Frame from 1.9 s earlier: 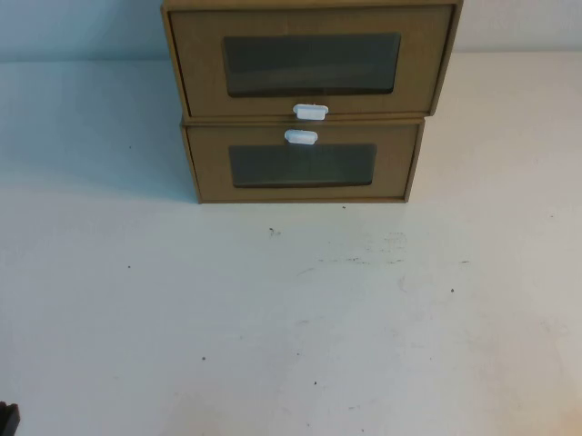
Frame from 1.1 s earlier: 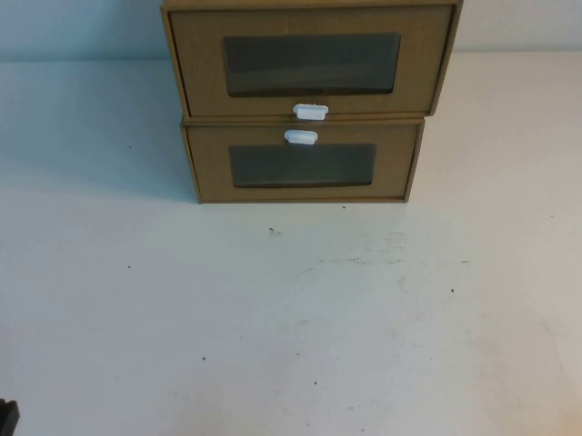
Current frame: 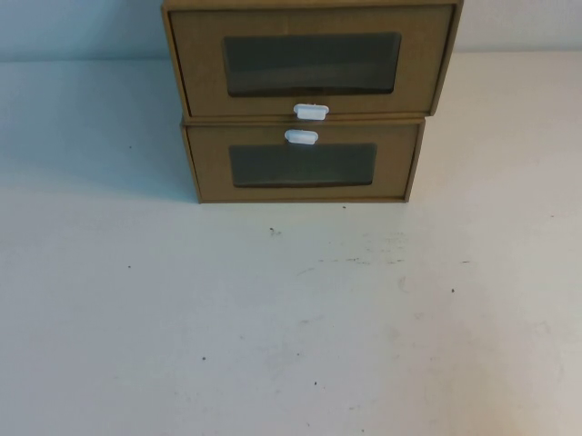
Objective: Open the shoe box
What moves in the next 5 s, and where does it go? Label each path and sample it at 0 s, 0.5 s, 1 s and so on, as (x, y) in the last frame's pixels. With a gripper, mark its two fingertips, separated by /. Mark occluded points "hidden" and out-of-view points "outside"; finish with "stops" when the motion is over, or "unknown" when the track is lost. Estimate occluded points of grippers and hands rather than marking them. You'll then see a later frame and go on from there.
brown cardboard shoe box drawer: (312, 62) (312, 62) (312, 62) (312, 62) (312, 63) (315, 72) (317, 76) (317, 74) (317, 72) (317, 75) (317, 78)
right gripper: outside outside outside (511, 110)/(513, 127) (412, 141)/(416, 156) (338, 139)/(339, 154) (294, 134)/(294, 149) (298, 123)/(298, 138) (305, 135)/(305, 149) (322, 128)/(320, 152) (324, 118)/(321, 149)

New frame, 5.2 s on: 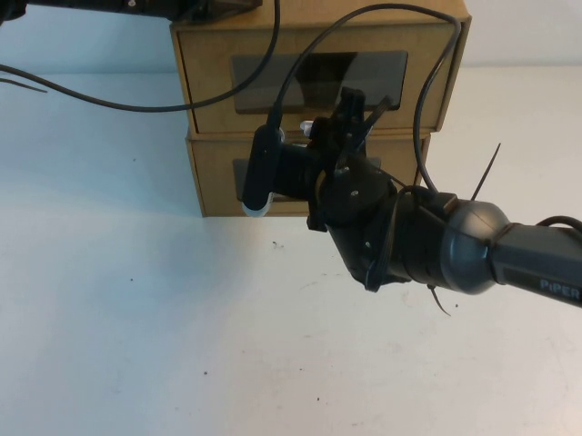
brown cardboard shoe box drawer: (317, 78) (317, 78) (317, 78) (317, 78) (320, 86) (324, 110) (323, 122) (321, 120) stops
left gripper: (261, 5)/(256, 1) (262, 5)/(257, 1) (261, 5)/(256, 1) (261, 5)/(256, 1) (241, 2)/(236, 0) (224, 1)/(219, 0) outside outside outside outside outside
right gripper: (320, 120)/(316, 149) (317, 107)/(314, 139) (315, 114)/(313, 135) (313, 118)/(312, 131) (313, 146)/(312, 158) (318, 200)/(316, 213) (307, 219)/(305, 233) (286, 209)/(283, 223) (265, 200)/(261, 214) outside outside

